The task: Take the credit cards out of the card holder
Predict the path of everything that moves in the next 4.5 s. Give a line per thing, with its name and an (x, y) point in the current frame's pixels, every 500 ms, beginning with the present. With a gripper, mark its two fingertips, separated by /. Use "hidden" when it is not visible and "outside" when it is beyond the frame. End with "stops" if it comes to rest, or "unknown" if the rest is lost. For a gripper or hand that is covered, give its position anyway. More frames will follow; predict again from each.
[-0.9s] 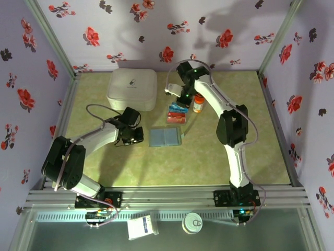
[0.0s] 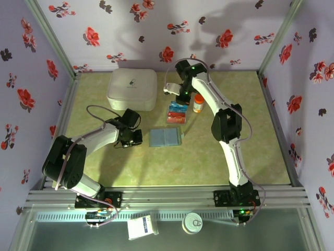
robot's left gripper: (138, 143)/(138, 143) (138, 143)/(138, 142) (134, 140)/(136, 140) (114, 135)/(132, 130) (96, 127)/(115, 124) (88, 124)/(106, 119) (91, 122)/(108, 117) (87, 121)/(105, 117) (91, 118)/(109, 116) (91, 117)/(109, 115)
robot's right gripper: (179, 104)/(179, 103) (178, 104)/(178, 104) (178, 103)/(179, 99) (186, 107)/(197, 95) (206, 117)/(223, 110) (211, 122)/(229, 119) (209, 120)/(226, 117) (214, 116)/(232, 114) (221, 113)/(239, 114) (223, 115)/(241, 118)

